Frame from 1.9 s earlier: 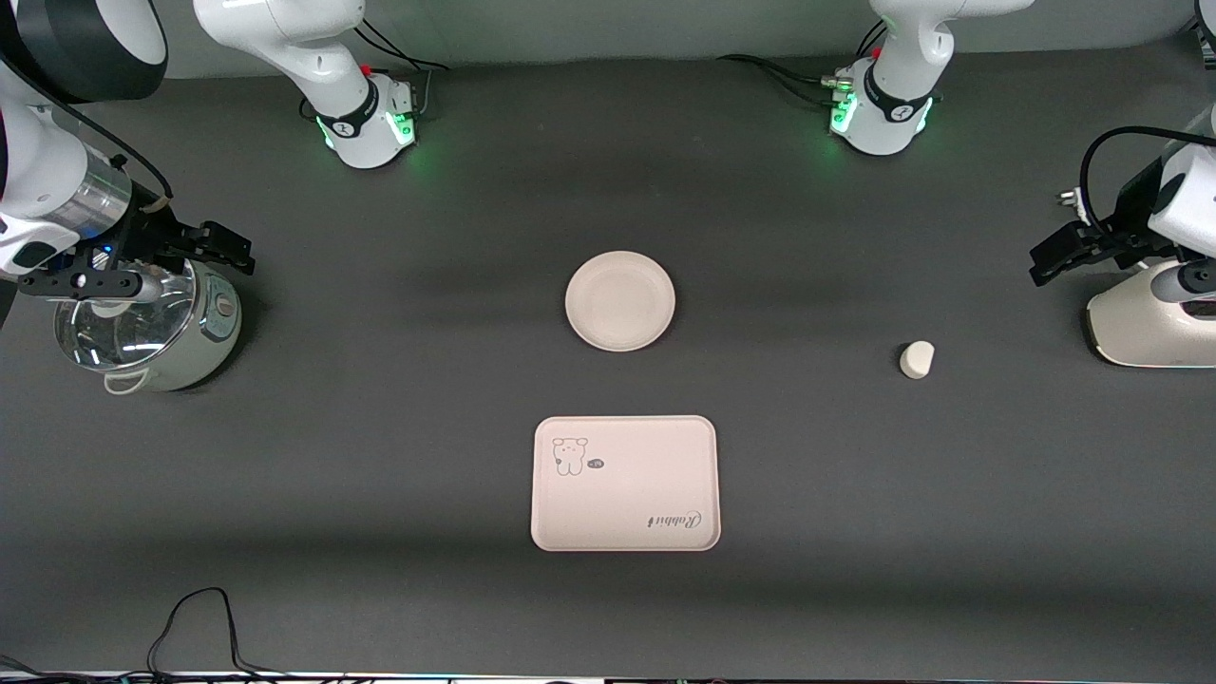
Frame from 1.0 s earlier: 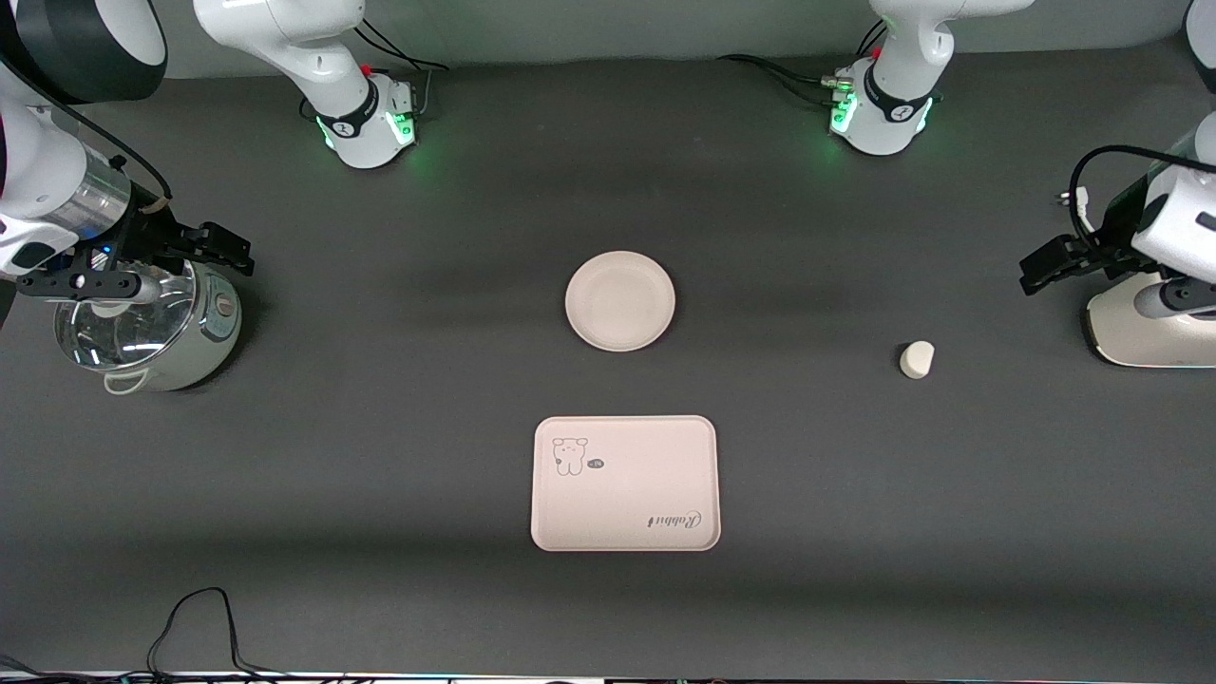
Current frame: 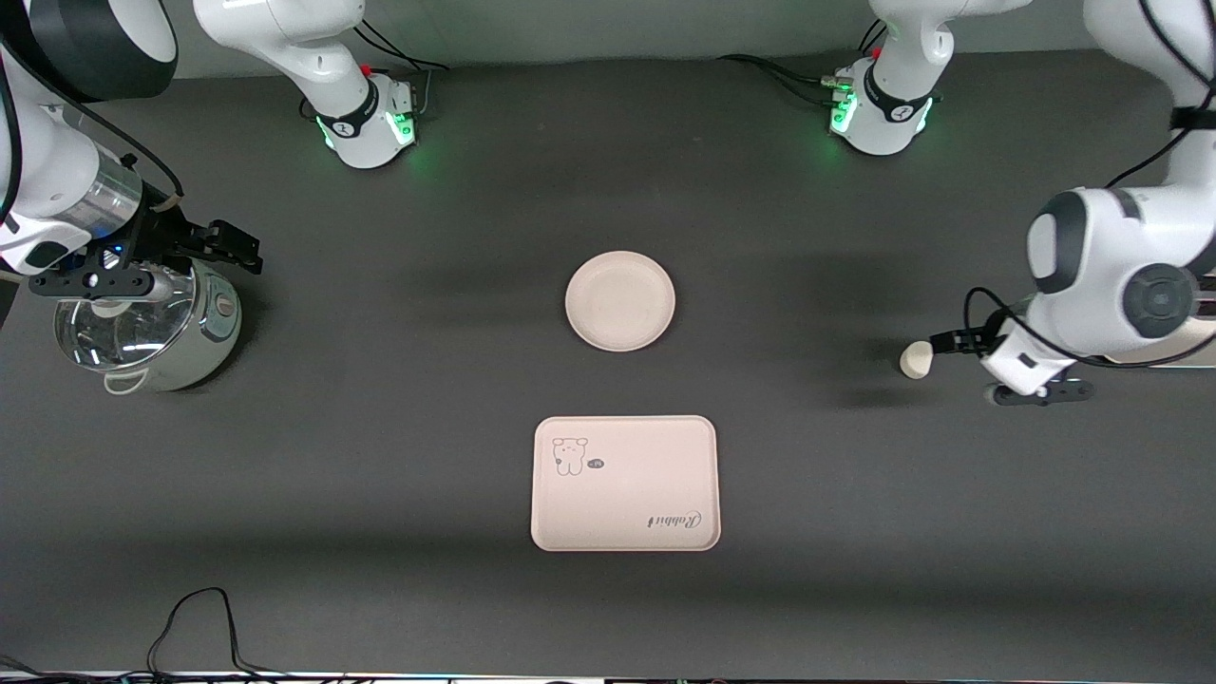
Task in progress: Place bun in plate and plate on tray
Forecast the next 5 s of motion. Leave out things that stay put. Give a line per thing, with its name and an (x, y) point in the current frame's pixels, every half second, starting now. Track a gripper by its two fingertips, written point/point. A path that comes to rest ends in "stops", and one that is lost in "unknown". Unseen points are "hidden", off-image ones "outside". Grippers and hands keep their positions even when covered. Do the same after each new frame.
small white bun: (918, 359) (918, 359) (918, 361) (920, 363) (930, 363) (984, 331) (1063, 232) (1034, 196) hidden hidden hidden
robot's left gripper: (937, 347)/(993, 343) (888, 336)/(940, 337) (904, 347)/(953, 353) (898, 350)/(946, 356) (912, 355)/(929, 357) (967, 330)/(986, 332) (1065, 196)/(1091, 196) (955, 200)/(980, 199) (730, 227)/(752, 223) (631, 251)/(651, 245) (610, 275)/(627, 269)
robot's right gripper: (193, 268)/(258, 268) (193, 268)/(258, 268) (188, 269)/(252, 270) (185, 270)/(248, 272) (188, 272)/(253, 272) (187, 272)/(251, 273) (188, 275)/(252, 276) (199, 276)/(263, 274) (202, 288)/(266, 287) (330, 324)/(386, 317) (403, 342)/(458, 332)

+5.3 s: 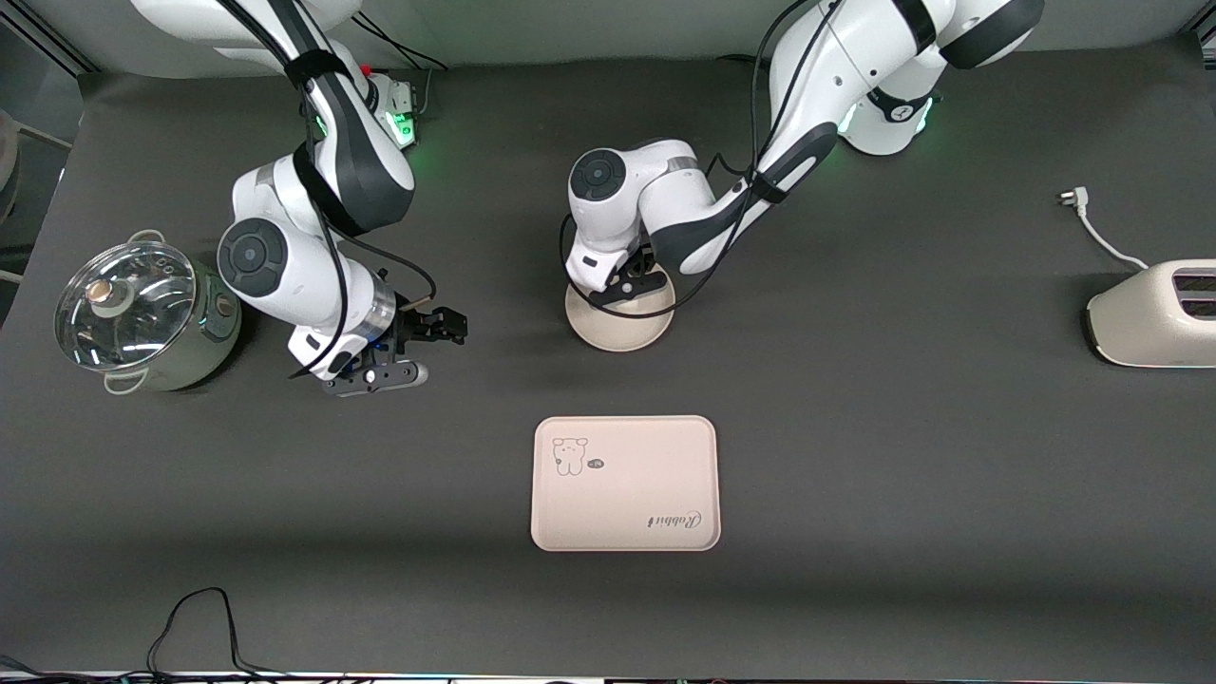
small white bun: hidden hidden hidden (629, 295) (629, 295) (629, 295) (629, 295) (629, 301) (639, 305) (649, 321) (657, 345)
round cream plate: (619, 300) (619, 300) (619, 300) (619, 300) (619, 300) (619, 300) (619, 300) (619, 306) (628, 311) (637, 327) (643, 351)
robot's left gripper: (608, 286)/(632, 279) (601, 295)/(647, 278) (712, 367)/(766, 343) (913, 404)/(976, 378) (1055, 358)/(1128, 334) (1071, 305)/(1143, 282) (1052, 301)/(1125, 281) (1052, 298)/(1127, 278) (1061, 301)/(1135, 280) (1069, 328)/(1142, 307) (1084, 329)/(1157, 306)
robot's right gripper: (404, 347)/(459, 338) (408, 356)/(463, 349) (474, 351)/(527, 346) (532, 337)/(582, 335) (534, 322)/(582, 321) (540, 313)/(584, 310) (559, 312)/(572, 311) (565, 312)/(569, 312) (570, 312)/(572, 312) (589, 299)/(591, 299) (596, 319)/(599, 319)

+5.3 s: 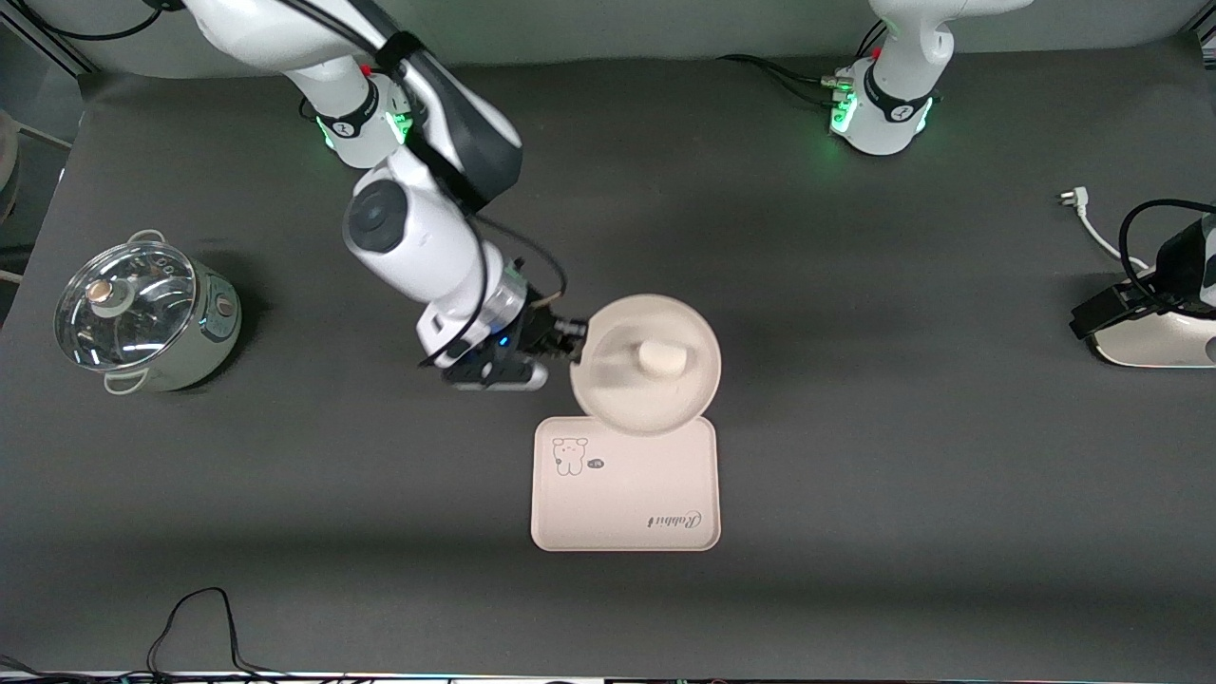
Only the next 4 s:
small white bun: (661, 357) (652, 411) (643, 464) (639, 488) stops
round cream plate: (646, 363) (637, 415) (627, 467) (624, 491) stops
robot's left gripper: (1079, 331)/(1152, 309) (1078, 332)/(1151, 310) (1077, 332)/(1150, 310) (1077, 332)/(1149, 310) (1075, 333)/(1148, 311) (1075, 333)/(1148, 311) (1077, 333)/(1142, 314) (1096, 329)/(1107, 326) (1088, 325)/(1146, 308)
robot's right gripper: (574, 361)/(576, 361) (565, 440)/(567, 440) (565, 469)/(567, 470) (565, 476)/(570, 478) (543, 479)/(577, 485) (404, 445)/(465, 443) (260, 334)/(326, 329) (163, 291)/(232, 281) (164, 270)/(231, 265)

